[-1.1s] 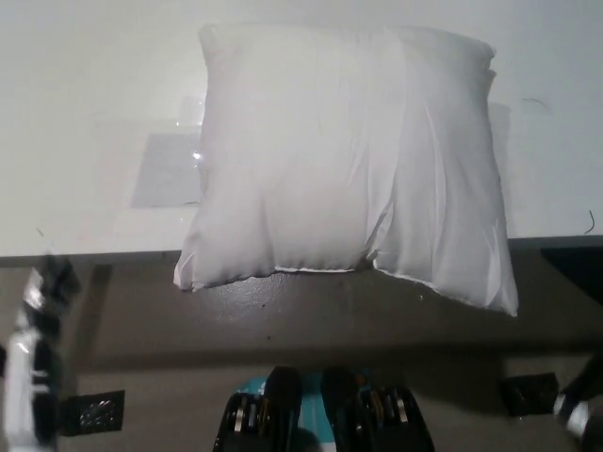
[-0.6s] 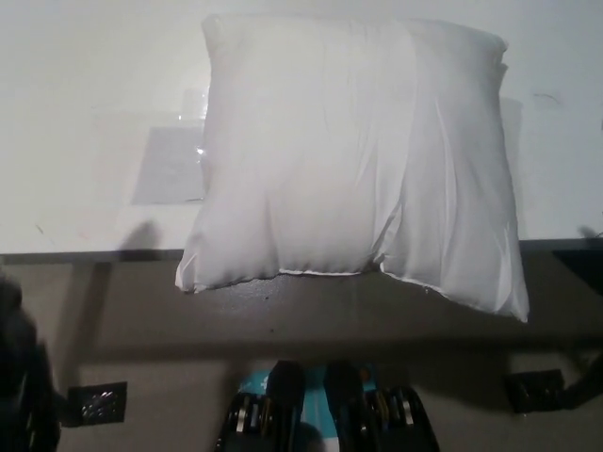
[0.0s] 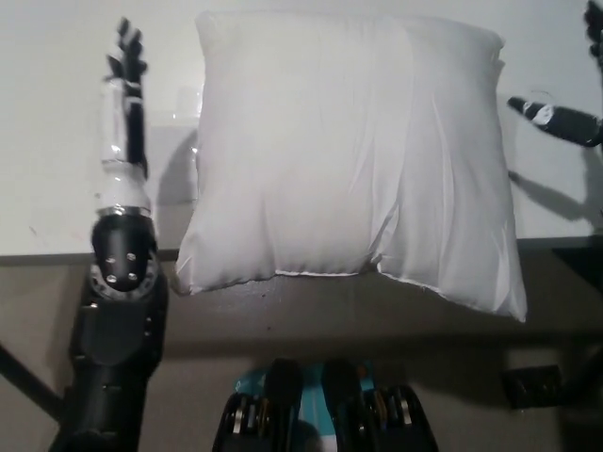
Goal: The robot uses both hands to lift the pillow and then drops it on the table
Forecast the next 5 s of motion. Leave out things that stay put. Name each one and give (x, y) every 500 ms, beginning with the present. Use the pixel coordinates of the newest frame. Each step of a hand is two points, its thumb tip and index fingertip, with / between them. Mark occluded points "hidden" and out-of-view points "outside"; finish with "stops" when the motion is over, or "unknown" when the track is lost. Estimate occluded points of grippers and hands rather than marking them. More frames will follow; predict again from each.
white pillow: (349, 156) (351, 155) (350, 150) (346, 132) (346, 92) (363, 36) (367, 61) (355, 144) (351, 149) (343, 157) (343, 157)
left hand: (134, 44)/(125, 19) (189, 123)/(180, 112) (219, 138)/(212, 137) (227, 127)/(222, 121) (198, 60)/(200, 54) (171, 0)/(177, 0) outside (227, 111)/(219, 104) (214, 105)/(206, 87) (111, 147)/(95, 76) (84, 316)/(72, 247)
right hand: (509, 101)/(591, 2) (470, 156)/(529, 110) (457, 169)/(481, 122) (459, 148)/(468, 96) (494, 98)/(505, 20) (528, 58)/(546, 0) outside (461, 152)/(470, 103) (461, 142)/(469, 66) (538, 230)/(574, 124) (586, 350)/(601, 306)

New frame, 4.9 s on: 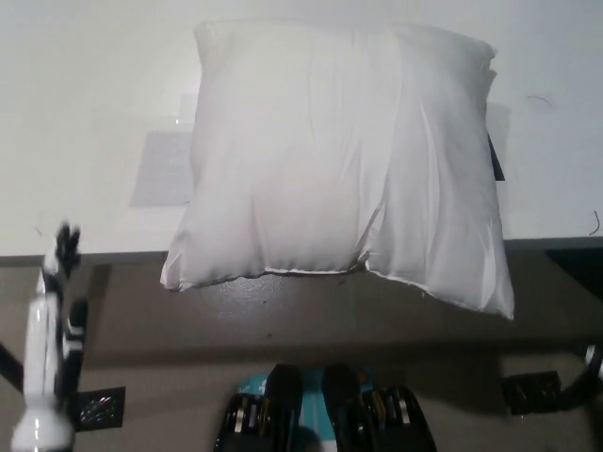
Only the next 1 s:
left hand: (80, 300)/(66, 224) (98, 379)/(94, 337) (96, 375)/(96, 335)
right hand: (586, 350)/(601, 306) outside (562, 371)/(601, 344)

